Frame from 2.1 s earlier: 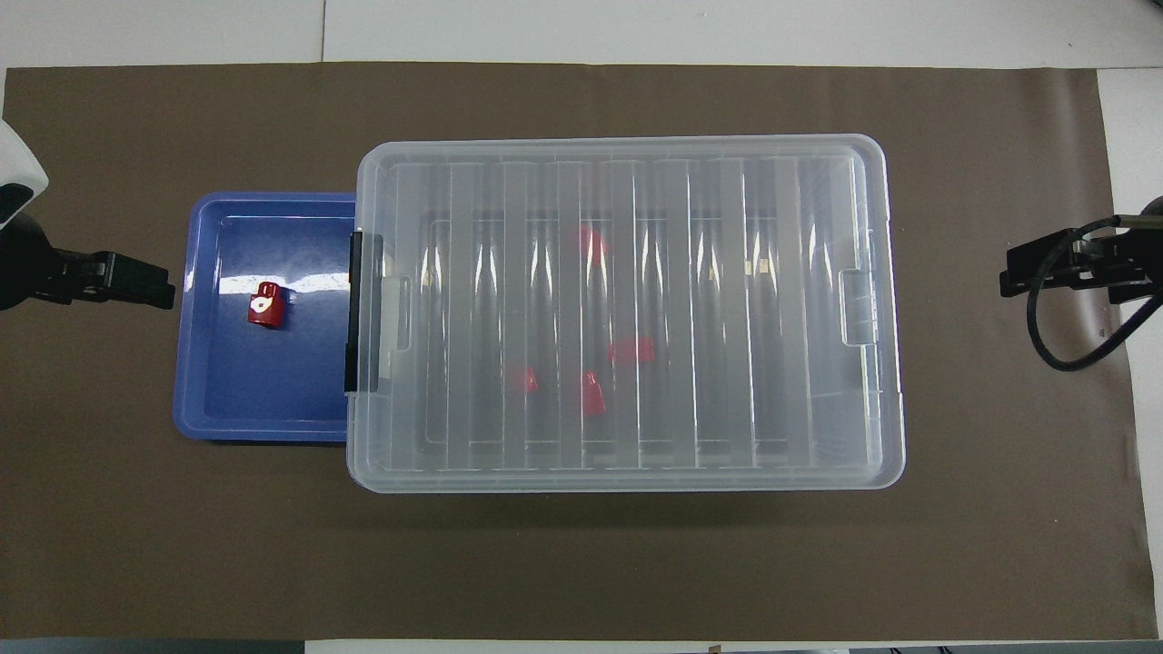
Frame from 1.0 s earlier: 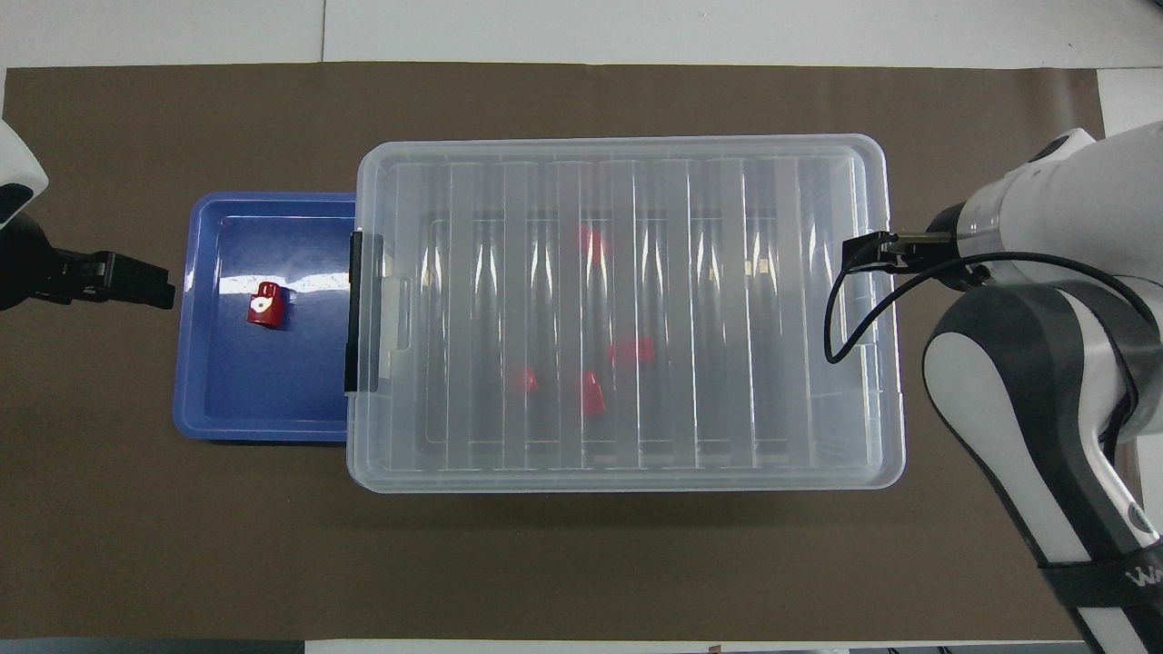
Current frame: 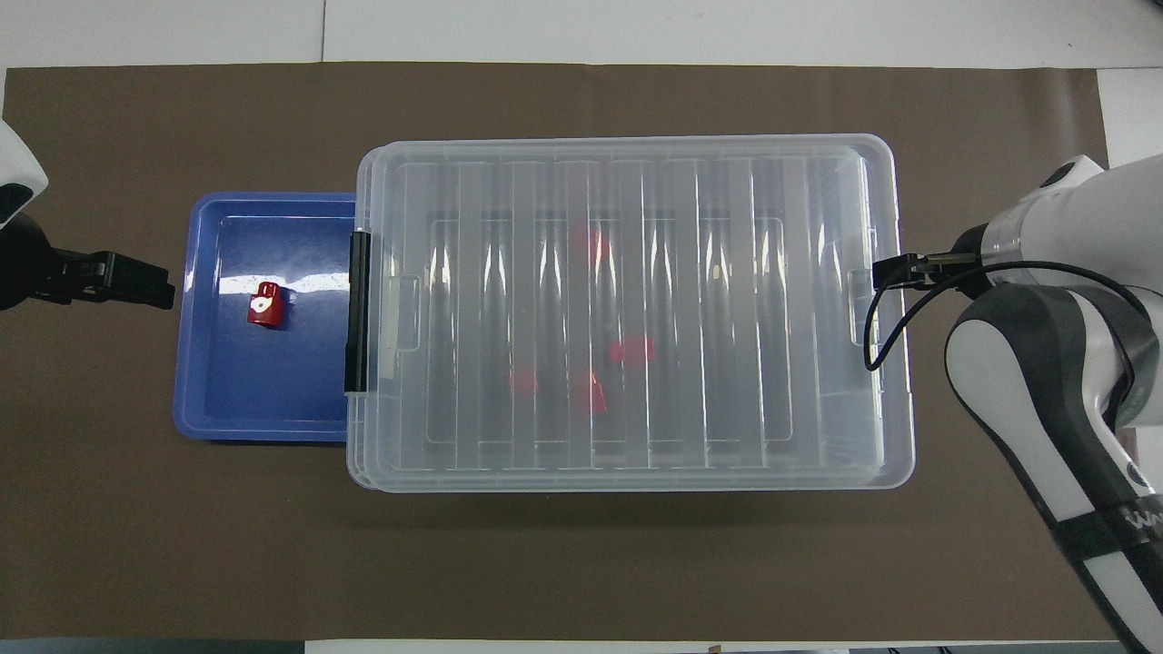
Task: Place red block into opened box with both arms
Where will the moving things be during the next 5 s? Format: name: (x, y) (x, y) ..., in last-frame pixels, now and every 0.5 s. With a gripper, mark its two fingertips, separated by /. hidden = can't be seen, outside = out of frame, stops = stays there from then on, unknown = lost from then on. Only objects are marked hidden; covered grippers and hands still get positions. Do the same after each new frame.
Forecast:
clear plastic box lid: (638, 311) (690, 314) (740, 314) (785, 314) (830, 316) (847, 316) (858, 318) stops
small red block: (265, 305) (265, 305) (265, 305) (265, 305) (265, 305) (265, 305) (265, 305) (265, 305) (263, 300) (261, 272) (340, 262)
robot's left gripper: (159, 293)/(64, 291) (159, 293)/(64, 291) (159, 293)/(64, 291) (163, 293)/(69, 290) (202, 276)/(117, 274) (238, 280)/(165, 280) (278, 285)/(214, 285) (290, 299)/(236, 298) (276, 301)/(253, 300) (265, 274)/(239, 272) (349, 252)/(319, 253)
robot's right gripper: (956, 279)/(882, 279) (1009, 277)/(936, 283) (1055, 279)/(982, 287) (1106, 278)/(1033, 289) (1158, 278)/(1082, 292) outside/(1099, 296) outside/(1113, 298) (1148, 251)/(1064, 271) (1060, 275)/(965, 285) (1043, 281)/(947, 290) (1043, 281)/(948, 290)

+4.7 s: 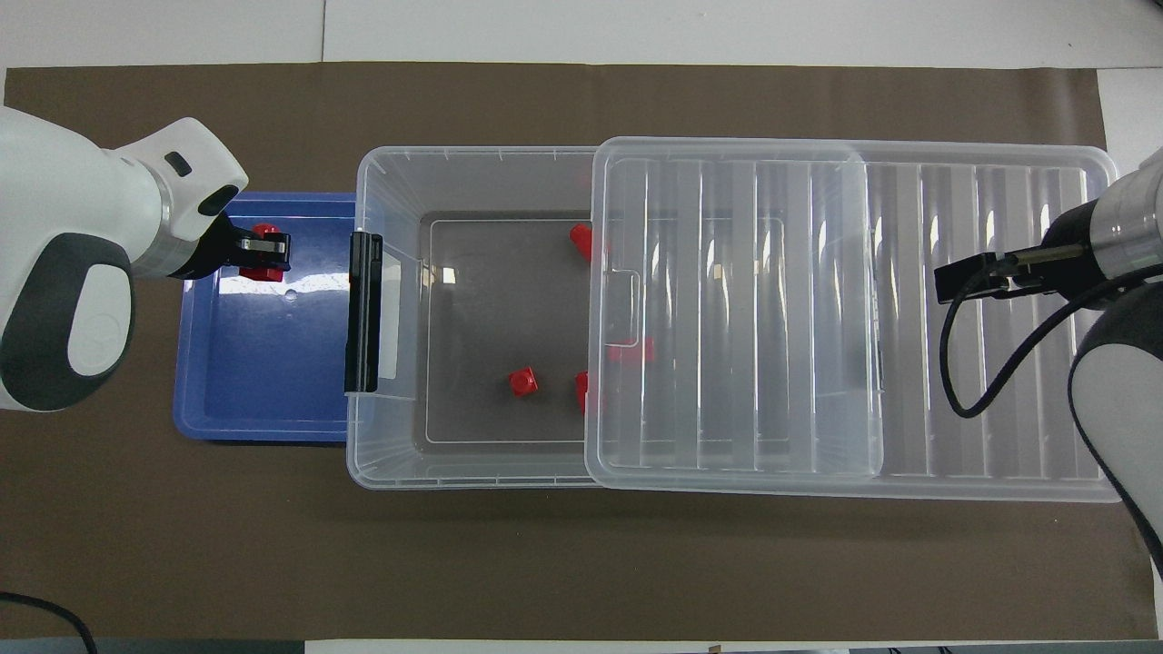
clear plastic box lid: (858, 318) (858, 318) (858, 318) (858, 318) (858, 318) (858, 318) (851, 317) (803, 314) (733, 311) (665, 311) (642, 311)
small red block: (262, 253) (399, 269) (463, 273) hidden (491, 271) stops
robot's left gripper: (280, 255)/(251, 253) (411, 264)/(382, 267) (480, 269)/(454, 272) (500, 267)/(477, 270) (511, 264)/(465, 270) (493, 258)/(422, 268) (411, 247)/(332, 259) (295, 250)/(213, 253) (230, 236)/(145, 239) (176, 247)/(82, 244) (175, 263)/(81, 257)
robot's right gripper: (1043, 281)/(947, 290) (1045, 281)/(950, 289) (1057, 282)/(962, 289) (1092, 281)/(997, 286) (1148, 275)/(1124, 279) outside (1132, 290)/(1131, 290) (1073, 276)/(1072, 276) (996, 265)/(996, 265) (930, 265)/(929, 265) (909, 266)/(909, 266)

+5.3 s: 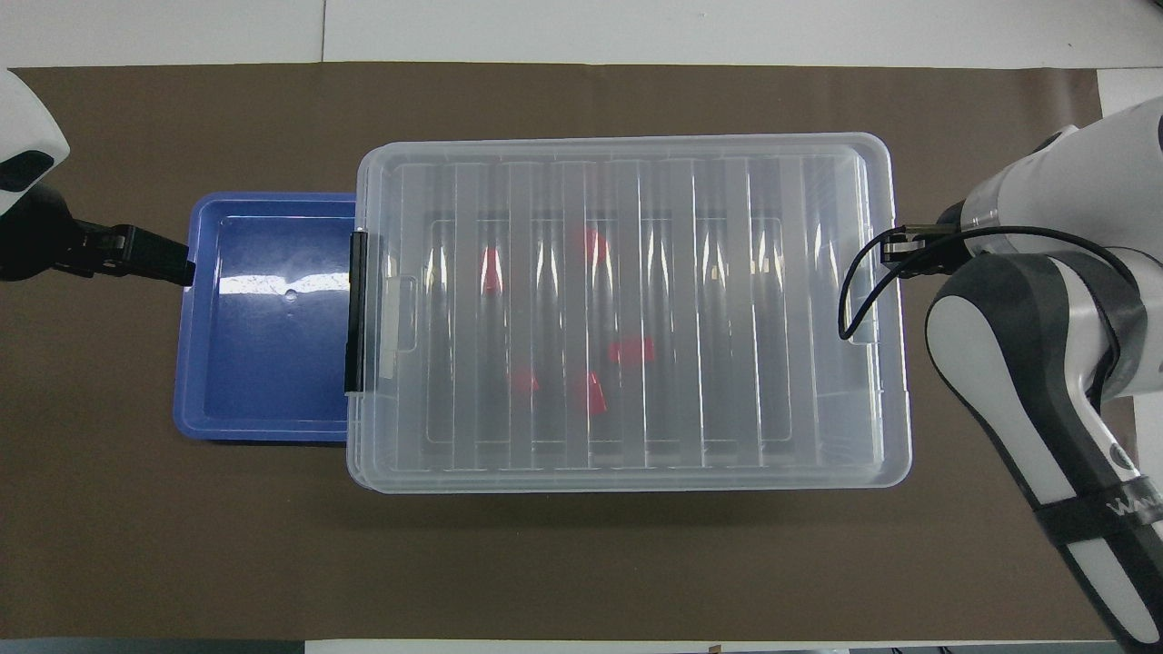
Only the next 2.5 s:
robot's left gripper: (179, 270)/(86, 264) (177, 284)/(84, 277) (171, 286)/(76, 278) (166, 283)/(70, 275) stops
robot's right gripper: (904, 266)/(903, 266) (904, 266)/(903, 266) (962, 261)/(957, 261) (1083, 300)/(1009, 292) (1161, 305)/(1065, 291) (1142, 302)/(1045, 292)

